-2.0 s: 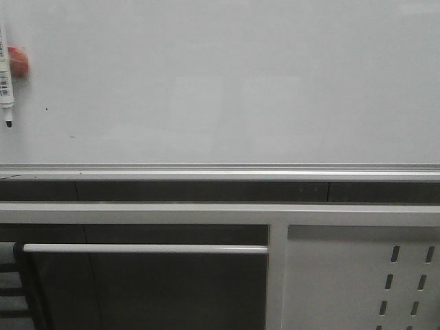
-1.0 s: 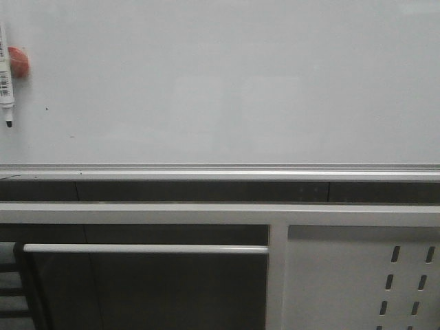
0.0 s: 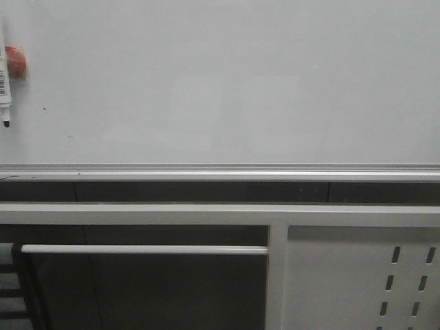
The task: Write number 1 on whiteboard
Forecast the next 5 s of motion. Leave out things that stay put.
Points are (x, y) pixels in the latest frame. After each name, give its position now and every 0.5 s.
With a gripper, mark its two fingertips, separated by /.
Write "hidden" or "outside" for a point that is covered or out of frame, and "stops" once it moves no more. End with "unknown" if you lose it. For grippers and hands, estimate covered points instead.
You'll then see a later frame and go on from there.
white marker with red magnet: (5, 65) (5, 65) (5, 65) (5, 65) (5, 65) (5, 65) (5, 65) (5, 65) (5, 65) (5, 63) (15, 73)
left gripper: outside outside outside outside outside outside (0, 65)/(8, 54) (17, 98)/(24, 86) (26, 112)/(28, 97) (28, 114)/(25, 95) (31, 128)/(21, 105)

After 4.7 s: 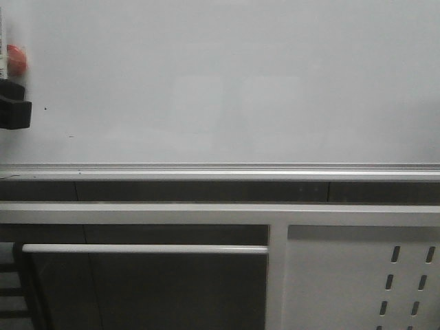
white marker with red magnet: (4, 63) (22, 80) (40, 98) (59, 104) (73, 106) (71, 118) (106, 103) (124, 105) (111, 119) (108, 115) (112, 105)
left gripper: (29, 115)/(23, 94) (32, 137)/(19, 112) (35, 159)/(15, 130) (39, 168)/(21, 134) (39, 172)/(26, 133) (31, 188)/(18, 143) (64, 178)/(51, 131) (76, 179)/(67, 133) (62, 190)/(54, 142) (61, 188)/(53, 141) outside
right gripper: outside outside outside outside (313, 46)/(265, 0) (178, 87)/(107, 4) (164, 110)/(80, 15) (152, 120)/(71, 31) (150, 119)/(90, 56) (142, 114)/(103, 72) (146, 97)/(114, 67)

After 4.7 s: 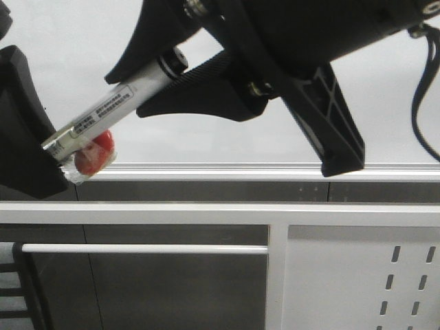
white marker with red magnet: (107, 114) (116, 99) (125, 84) (152, 64) (206, 37) (260, 11) (281, 0) (278, 0) hidden hidden hidden
right gripper: (139, 112)/(108, 79) (151, 87)/(119, 60) (163, 62)/(130, 40) (170, 47)/(136, 29) outside outside outside outside outside outside outside

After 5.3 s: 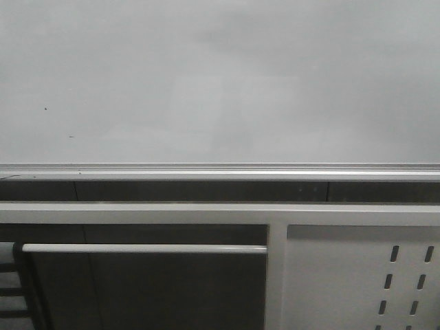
white marker with red magnet: hidden hidden hidden (258, 0) (262, 3) (252, 4) (240, 0) (251, 0) (249, 0) (256, 5) (261, 9)
right gripper: outside outside outside outside outside (290, 0)/(273, 0) (275, 0)/(259, 0) (280, 0)/(267, 0) (268, 0)/(261, 0) (270, 1)/(264, 0) (271, 1)/(267, 0)

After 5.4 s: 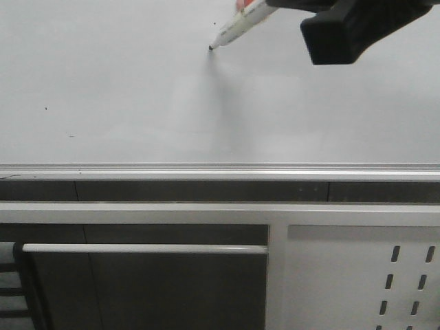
white marker with red magnet: (261, 8) (255, 47) (266, 30) (277, 13) (292, 5) (307, 32) (252, 49) (230, 0) hidden hidden (142, 0)
right gripper: (271, 0)/(267, 0) (260, 43)/(252, 23) outside outside outside outside (313, 17)/(283, 8) outside outside outside outside

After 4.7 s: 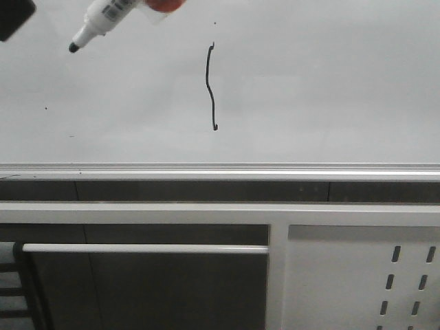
white marker with red magnet: (162, 0) (129, 0) (107, 0) (104, 0) (104, 0) (106, 0) (101, 0) (101, 10) (108, 22) (95, 11) (94, 1)
left gripper: (22, 21)/(17, 0) (80, 44)/(70, 6) (60, 80)/(54, 48) (65, 81)/(63, 43) (65, 73)/(63, 38) (62, 63)/(60, 32) (55, 66)/(57, 33) (48, 68)/(50, 34) (51, 77)/(51, 43) (49, 101)/(49, 69) (50, 91)/(54, 57)
right gripper: outside outside (165, 0)/(131, 0) (164, 0)/(130, 0) outside outside outside (158, 3)/(125, 0) (160, 5)/(128, 0) (150, 0)/(118, 0) (149, 0)/(116, 0)

